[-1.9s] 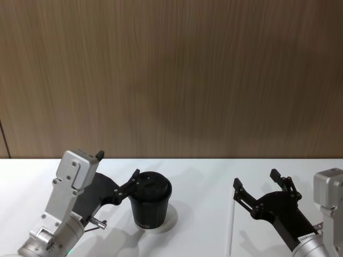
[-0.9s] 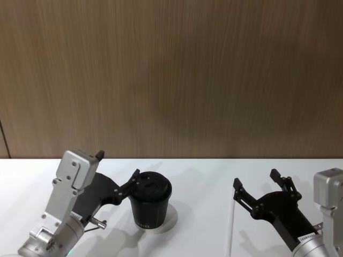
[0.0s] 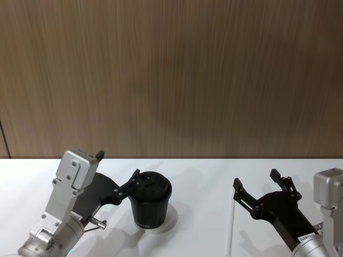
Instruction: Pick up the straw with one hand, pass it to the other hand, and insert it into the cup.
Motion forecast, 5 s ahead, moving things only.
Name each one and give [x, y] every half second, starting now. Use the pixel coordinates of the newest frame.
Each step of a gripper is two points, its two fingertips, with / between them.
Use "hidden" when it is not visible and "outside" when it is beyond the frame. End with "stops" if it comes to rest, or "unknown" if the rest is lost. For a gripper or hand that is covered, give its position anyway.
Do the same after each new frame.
robot's right gripper: [237, 180]/[273, 171] [237, 180]/[273, 171] [236, 186]/[271, 174] [232, 202]/[265, 189] [222, 217]/[253, 206] [218, 223]/[249, 212] [219, 225]/[249, 214] [221, 225]/[252, 215] [222, 227]/[253, 216] [224, 229]/[254, 218] [225, 231]/[249, 222]

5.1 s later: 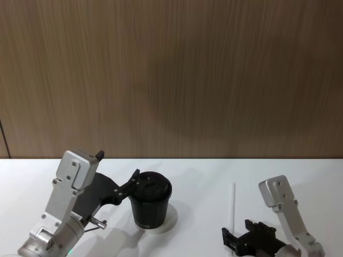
white straw: [232, 219] [234, 218] [236, 217] [228, 212] [230, 210] [235, 186] [222, 162] [205, 139] [188, 117] [175, 117] [164, 117]
robot's right gripper: [225, 231]/[247, 223] [229, 233]/[242, 228] [232, 233]/[242, 229] [238, 231]/[243, 229] [245, 229]/[246, 229] [250, 206]/[252, 205] [245, 174]/[246, 174] [232, 151]/[233, 150] [211, 147]/[212, 146] [192, 150]/[193, 149] [183, 150]/[184, 149]

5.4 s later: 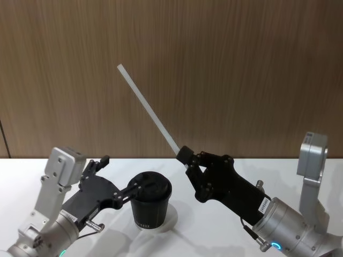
white straw: [154, 118] [153, 118] [153, 118] [153, 118] [153, 118] [153, 118] [153, 118] [153, 118] [152, 118] [150, 120] [145, 120]
robot's left gripper: [108, 157]/[141, 175] [112, 156]/[142, 176] [113, 148]/[140, 171] [116, 137]/[138, 159] [130, 132]/[147, 151] [137, 121]/[150, 138] [143, 107]/[156, 124] [148, 99]/[161, 115] [151, 97]/[160, 108] [154, 99]/[157, 103] [150, 102]/[151, 102]

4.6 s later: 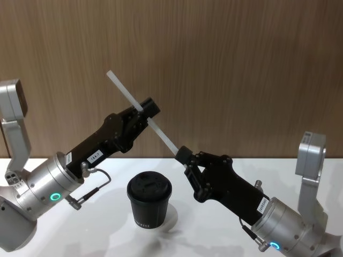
white straw: [149, 120] [144, 120] [140, 121] [138, 121] [137, 122] [136, 122] [137, 123] [137, 128] [136, 131] [138, 134] [140, 146]
robot's left gripper: [153, 100]/[155, 103] [149, 101]/[149, 102] [145, 103]/[146, 104] [143, 104]/[144, 105] [140, 102]/[141, 103] [140, 101]/[142, 102] [142, 104]/[143, 105] [140, 110]/[142, 111] [140, 112]/[141, 112] [142, 114]/[143, 114] [144, 123]/[147, 124]
robot's right gripper: [180, 150]/[181, 149] [179, 150]/[181, 149] [171, 154]/[183, 142] [166, 160]/[189, 137] stops

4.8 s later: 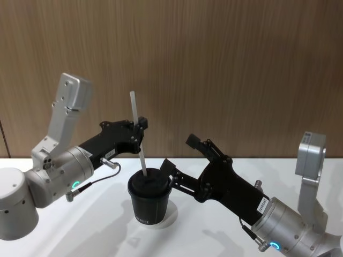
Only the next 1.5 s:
white straw: [139, 138] [141, 157] [143, 170] [143, 170]
robot's left gripper: [144, 119]/[145, 120] [142, 125]/[152, 130] [130, 122]/[154, 135] [106, 126]/[138, 143]

